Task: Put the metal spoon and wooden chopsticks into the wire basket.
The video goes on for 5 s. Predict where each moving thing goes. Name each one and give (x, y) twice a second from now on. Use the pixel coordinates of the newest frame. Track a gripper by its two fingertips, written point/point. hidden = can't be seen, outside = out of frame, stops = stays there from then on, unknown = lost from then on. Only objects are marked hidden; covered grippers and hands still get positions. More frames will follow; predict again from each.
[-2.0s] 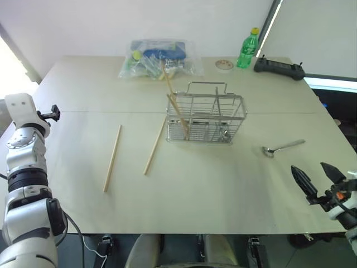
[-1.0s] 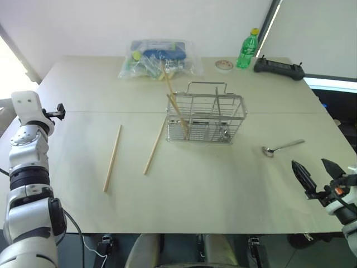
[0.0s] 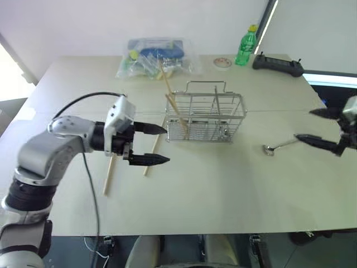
metal spoon: (282, 148) (282, 148) (282, 148) (282, 148) (281, 147) (279, 145) (273, 150) (254, 102) (234, 76) (219, 105) (222, 112)
left gripper: (167, 132)/(170, 160) (180, 135)/(181, 164) (190, 148)/(190, 177) (189, 146)/(190, 175) (189, 136)/(190, 166) (189, 134)/(190, 164) (188, 127)/(190, 157) (182, 108)/(187, 136) (184, 97)/(189, 126) (181, 93)/(187, 121) (175, 89)/(183, 117)
right gripper: (295, 136)/(309, 112) (284, 151)/(290, 127) (277, 157)/(279, 134) (276, 156)/(277, 135) (275, 152)/(275, 139) (274, 145)/(275, 142) (267, 150)/(268, 148) (245, 102)/(247, 99) (233, 76)/(234, 73) (221, 101)/(230, 93) (244, 82)/(258, 71)

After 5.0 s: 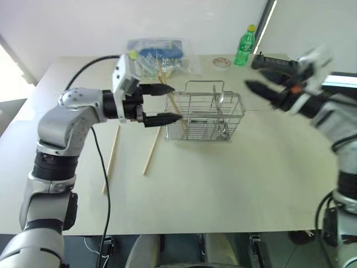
wooden chopstick: (113, 159) (113, 159) (113, 159) (113, 159) (113, 159) (104, 157) (107, 142) (136, 52) (175, 39) (189, 66) (199, 93)
left gripper: (175, 89)/(183, 117) (130, 84)/(143, 106) (112, 100)/(129, 113) (110, 113)/(128, 123) (108, 126)/(126, 133) (111, 136)/(114, 137) (107, 120)/(110, 121) (125, 27)/(129, 28) (171, 12)/(174, 13) (184, 29)/(194, 33) (181, 29)/(206, 36)
right gripper: (244, 82)/(258, 71) (258, 112)/(267, 93) (246, 132)/(255, 112) (236, 141)/(246, 123) (228, 148)/(239, 131) (227, 148)/(238, 131) (228, 154)/(239, 137) (232, 155)/(242, 139) (230, 152)/(242, 137) (233, 148)/(245, 133) (234, 144)/(246, 130)

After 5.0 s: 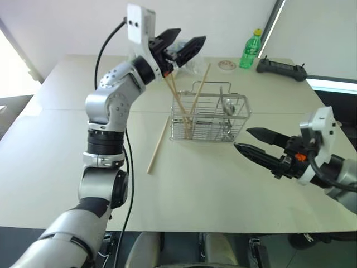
wooden chopstick: (199, 93) (191, 116) (191, 116) (191, 116) (192, 116) (193, 116) (194, 116) (194, 116) (194, 116) (192, 116) (195, 114)
wooden chopstick: (156, 145) (156, 145) (156, 145) (156, 145) (156, 145) (155, 145) (145, 137) (129, 112) (146, 10) (201, 49) (195, 90)
left gripper: (181, 29)/(206, 36) outside (118, 96)/(138, 102) (140, 116)/(158, 124) (152, 119)/(169, 125) (154, 124)/(168, 129) (152, 121)/(155, 123) (127, 91)/(130, 92) outside (209, 3)/(212, 4) (195, 19)/(221, 25)
right gripper: (234, 144)/(246, 130) (230, 146)/(242, 132) (222, 148)/(233, 135) (221, 149)/(232, 137) (222, 158)/(235, 145) (225, 159)/(238, 145) (226, 154)/(239, 141) (225, 152)/(238, 140) (226, 150)/(238, 137) (229, 151)/(242, 140) (231, 146)/(245, 136)

